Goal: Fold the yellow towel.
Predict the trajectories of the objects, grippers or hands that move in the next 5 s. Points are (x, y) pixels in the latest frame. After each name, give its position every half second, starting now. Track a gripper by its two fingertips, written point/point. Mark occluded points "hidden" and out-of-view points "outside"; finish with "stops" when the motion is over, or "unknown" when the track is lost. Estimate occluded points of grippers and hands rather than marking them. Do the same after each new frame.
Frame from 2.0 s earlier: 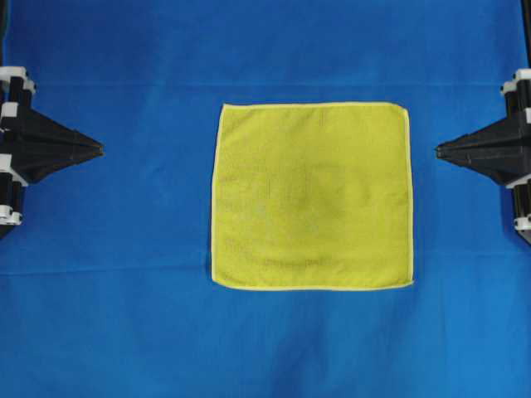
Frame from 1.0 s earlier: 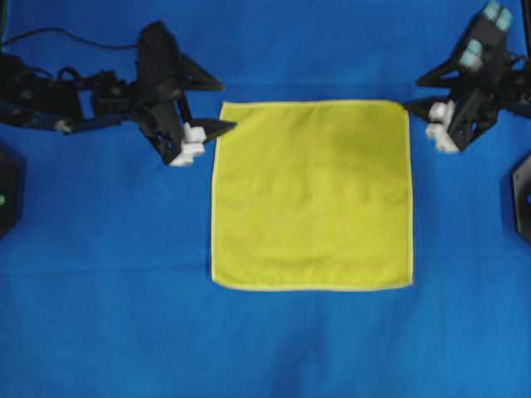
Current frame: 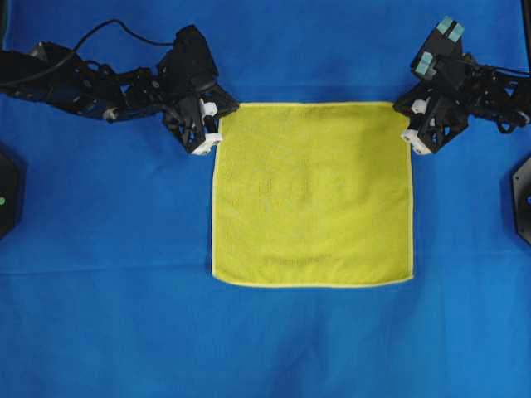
yellow towel: (313, 195) (314, 179) (314, 202) (313, 224) (311, 226) (311, 226) (311, 226) (311, 226) (311, 226) (318, 208) (327, 184)
robot's left gripper: (235, 98)/(237, 103) (238, 78)/(241, 84) (241, 132)/(242, 138) (236, 227)/(235, 234) (242, 253)/(241, 260) (241, 236)/(233, 289) (236, 156)/(239, 200) (240, 163)/(243, 203) (233, 184)/(233, 191) (231, 176)/(231, 184) (247, 210)/(246, 219)
robot's right gripper: (394, 109)/(402, 98) (405, 90)/(414, 77) (406, 131)/(412, 118) (400, 223)/(404, 209) (392, 250)/(394, 234) (404, 263)/(409, 224) (403, 196)/(418, 161) (391, 206)/(405, 172) (393, 195)/(399, 182) (404, 171)/(410, 157) (407, 135)/(415, 121)

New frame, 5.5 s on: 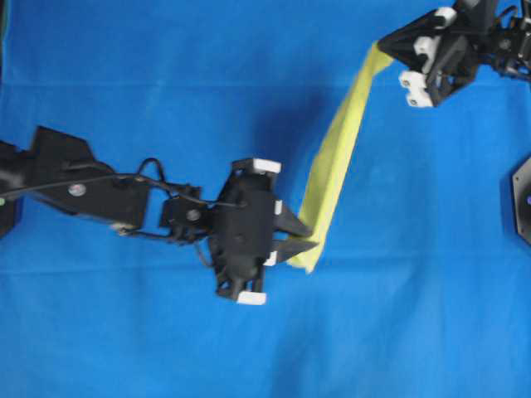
yellow towel: (336, 161) (339, 158) (396, 161) (345, 169) (321, 174) (307, 176) (302, 176) stops
robot's left gripper: (316, 250)/(314, 259) (348, 258)/(346, 267) (408, 270)/(406, 279) (336, 263)/(335, 271) (299, 262)/(298, 270) (286, 236)/(280, 289) (241, 198)/(237, 251) (176, 142)/(175, 196) (136, 128)/(136, 181) (187, 106)/(193, 157) (258, 74)/(272, 116)
robot's right gripper: (379, 41)/(389, 28) (355, 30)/(365, 17) (404, 41)/(415, 29) (337, 57)/(346, 46) (300, 68)/(308, 55) (290, 83)/(313, 46) (326, 85)/(348, 44) (394, 118)/(410, 72) (417, 133)/(432, 89) (391, 112)/(410, 70) (338, 113)/(358, 76)

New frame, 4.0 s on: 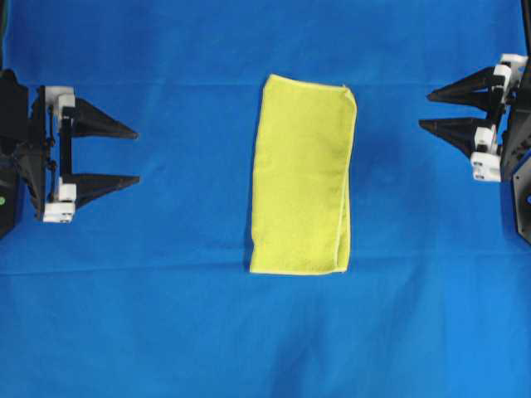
yellow towel: (302, 177) (302, 177) (302, 177) (303, 175) (306, 167) (310, 159) (307, 187) (304, 203) stops
robot's left gripper: (136, 128)/(136, 181) (190, 104)/(196, 155) (259, 73)/(273, 116) (275, 76)/(286, 102) (279, 84)/(281, 91) (283, 72)/(285, 79) (267, 145)/(268, 153) (261, 220)/(260, 228) (264, 210)/(260, 242) (242, 202)/(236, 249) (181, 181)/(171, 233)
robot's right gripper: (416, 133)/(431, 89) (389, 111)/(408, 69) (337, 113)/(357, 76) (331, 112)/(345, 86) (344, 106)/(351, 92) (357, 89)/(366, 75) (347, 152)/(353, 136) (343, 213)/(347, 197) (332, 233)/(342, 190) (340, 259)/(346, 209) (389, 207)/(395, 152)

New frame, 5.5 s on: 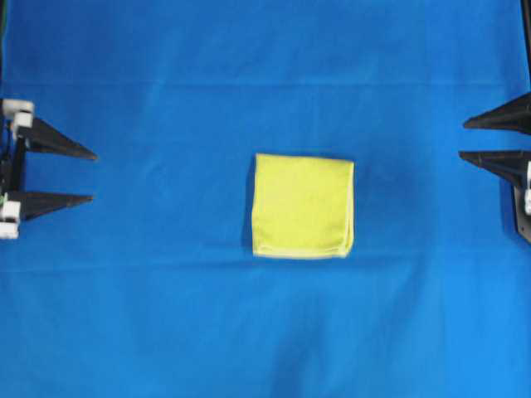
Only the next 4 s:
robot's left gripper: (95, 151)/(88, 201) (82, 148)/(77, 197) stops

